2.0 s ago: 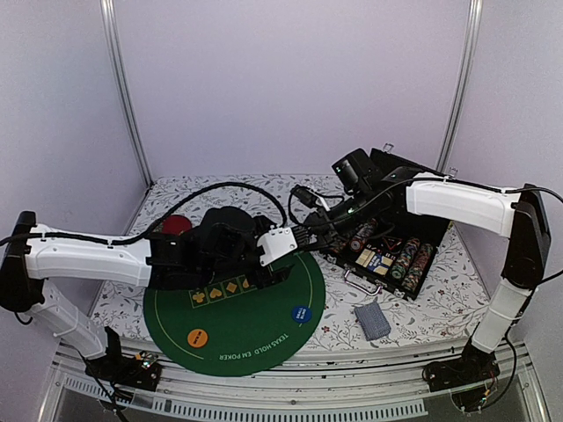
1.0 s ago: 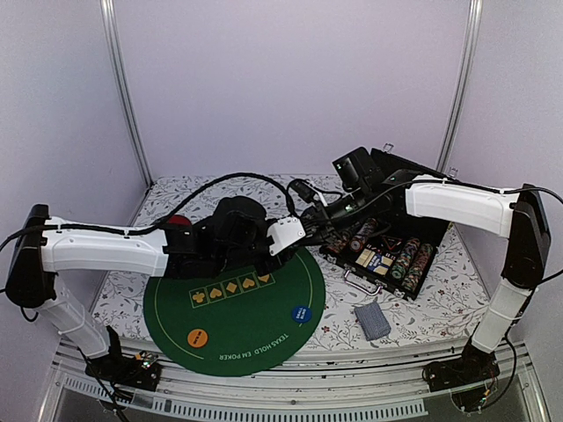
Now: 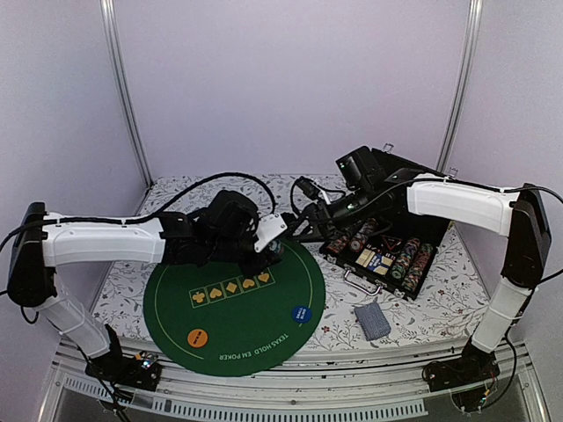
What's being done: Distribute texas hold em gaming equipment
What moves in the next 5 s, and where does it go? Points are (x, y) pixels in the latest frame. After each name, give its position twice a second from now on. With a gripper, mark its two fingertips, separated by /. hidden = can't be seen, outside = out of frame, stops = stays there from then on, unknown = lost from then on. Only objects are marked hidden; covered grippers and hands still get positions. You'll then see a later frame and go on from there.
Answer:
green poker chip stack: (274, 249) (248, 265) hidden hidden hidden hidden hidden (310, 283) hidden hidden hidden
robot's left gripper: (270, 245)/(277, 258) (242, 270)/(252, 279) (268, 287)/(276, 297) (308, 281)/(316, 290) (303, 285)/(311, 295) (303, 284)/(311, 295) (302, 282)/(312, 296) (301, 276)/(318, 299) (258, 227)/(283, 246) (224, 228)/(251, 241) (224, 232)/(250, 246)
robot's right gripper: (287, 239)/(298, 241) (311, 232)/(327, 231) (343, 236)/(361, 234) (368, 234)/(385, 233) (369, 233)/(386, 232) (370, 231)/(387, 230) (370, 231)/(387, 230) (369, 233)/(386, 232) (335, 248)/(360, 240) (301, 282)/(326, 266) (299, 295)/(318, 279)

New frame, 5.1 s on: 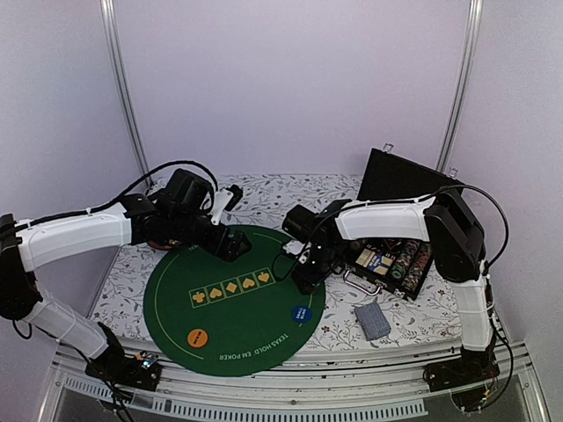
robot's left gripper: (223, 233)/(250, 247) (222, 233)/(249, 247) (222, 234)/(248, 249) (218, 237)/(244, 252) (218, 237)/(244, 252) (220, 240)/(245, 256) (219, 240)/(245, 255) (219, 240)/(245, 255) (219, 242)/(244, 258) stops
robot's right gripper: (302, 294)/(318, 279) (303, 293)/(313, 283) (296, 297)/(318, 273) (332, 217)/(354, 200) (327, 237)/(337, 225) (327, 249)/(337, 237) (332, 243)/(341, 234) (327, 248)/(336, 238) (328, 246)/(341, 233) (327, 247)/(344, 230) (328, 249)/(346, 231)

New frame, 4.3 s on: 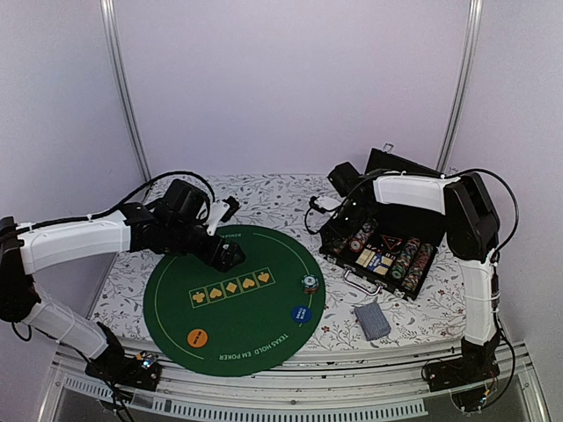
red poker chip stack: (337, 244) hidden hidden hidden hidden hidden (337, 244) (338, 242) (337, 239) (309, 218) (279, 239)
robot's left gripper: (218, 243)/(244, 258) (218, 244)/(243, 260) (218, 245)/(243, 260) (220, 247)/(244, 263) (220, 247)/(244, 263) (220, 248)/(244, 264) (218, 250)/(243, 266) (217, 251)/(242, 267) (217, 250)/(241, 266) (211, 202)/(237, 229) (259, 232)/(275, 268)
robot's right gripper: (327, 247)/(343, 231) (328, 247)/(346, 229) (330, 250)/(345, 234) (326, 256)/(339, 239) (327, 256)/(340, 241) (332, 252)/(345, 239) (332, 249)/(342, 239) (335, 247)/(345, 238) (334, 248)/(342, 241) (314, 199)/(322, 198) (264, 255)/(270, 257)

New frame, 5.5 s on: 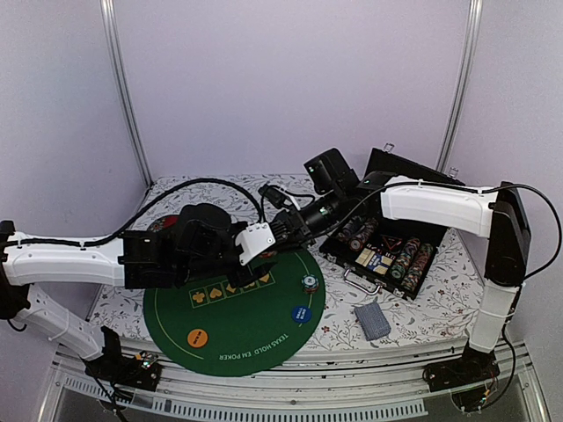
red poker chip stack: (268, 251) (268, 253) hidden hidden hidden (159, 321) hidden hidden (157, 321) stops
robot's left gripper: (264, 237)/(275, 262) (269, 241)/(276, 254) (262, 244)/(269, 258) (210, 286)/(221, 293) (169, 313)/(182, 312) (154, 321)/(166, 318) (154, 324)/(167, 319) (148, 328)/(168, 320) (143, 318)/(176, 306) (153, 264)/(190, 257) (162, 255)/(199, 254)
robot's right gripper: (259, 249)/(264, 253) (258, 250)/(264, 254) (258, 250)/(267, 255) (279, 246)/(293, 249) (291, 247)/(305, 245) (293, 251)/(305, 248) (293, 252)/(305, 249) (296, 252)/(307, 248) (299, 247)/(317, 239) (356, 287)/(384, 280) (357, 322)/(389, 312)

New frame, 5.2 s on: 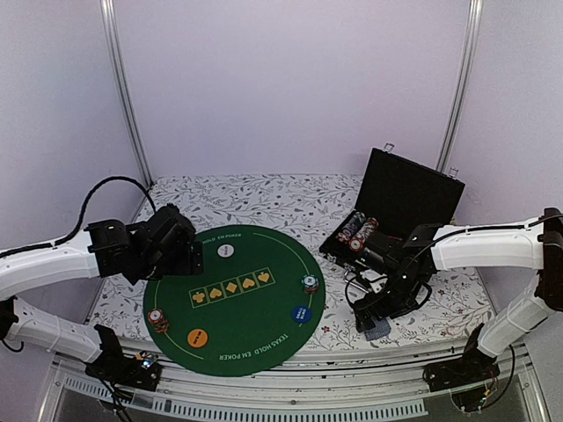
blue-backed card deck: (372, 321) (372, 321) (372, 321) (372, 321) (372, 321) (338, 304) (287, 275) (281, 275) (279, 280) (280, 283) (282, 271)
robot's left gripper: (163, 256)/(200, 256) (165, 256)/(202, 257) (168, 258)/(205, 260) (168, 258)/(205, 260) (168, 258)/(205, 260) (191, 258)/(220, 257) (246, 252)/(266, 245) (256, 265)/(267, 259) (268, 272)/(277, 266) (281, 275)/(281, 275) (274, 262)/(275, 262)
robot's right gripper: (358, 329)/(391, 317) (359, 328)/(392, 316) (357, 330)/(391, 317) (361, 339)/(392, 325) (366, 336)/(386, 327) (346, 329)/(362, 315) (297, 294)/(306, 275) (293, 295)/(300, 275) (292, 299)/(298, 279) (295, 298)/(301, 277) (305, 308)/(311, 260)

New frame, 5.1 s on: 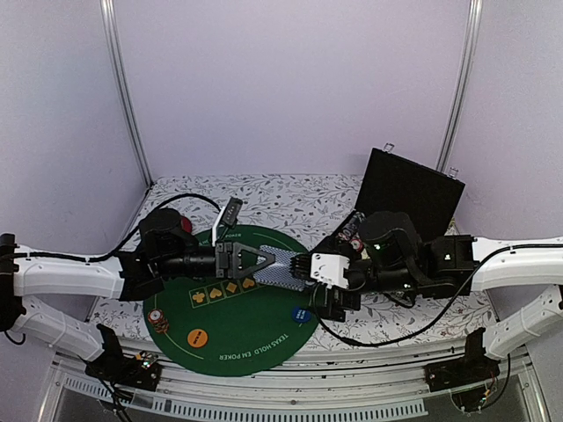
blue-backed card deck: (282, 268) (279, 267) (278, 267) (277, 267) (277, 268) (278, 268) (280, 266) (282, 260) (284, 259) (288, 258) (290, 259)
blue-backed playing card: (277, 266) (276, 266) (274, 266) (270, 266) (268, 266) (265, 266) (259, 263) (235, 236) (198, 226) (189, 259) (198, 273)
robot's left gripper: (273, 259)/(274, 259) (273, 259)/(274, 259) (273, 260)/(273, 260) (272, 256)/(277, 256) (260, 258)/(269, 259) (258, 253)/(262, 254) (253, 252)/(253, 252) (230, 227)/(230, 227) (186, 237)/(186, 237) (190, 252)/(190, 252) (197, 266)/(197, 266)
robot's right gripper: (301, 308)/(306, 257) (279, 294)/(285, 249) (280, 287)/(284, 258) (284, 287)/(288, 260) (286, 285)/(290, 261) (287, 284)/(291, 261) (290, 280)/(294, 259) (291, 275)/(296, 254) (293, 275)/(297, 253) (296, 273)/(300, 252) (298, 275)/(303, 254)

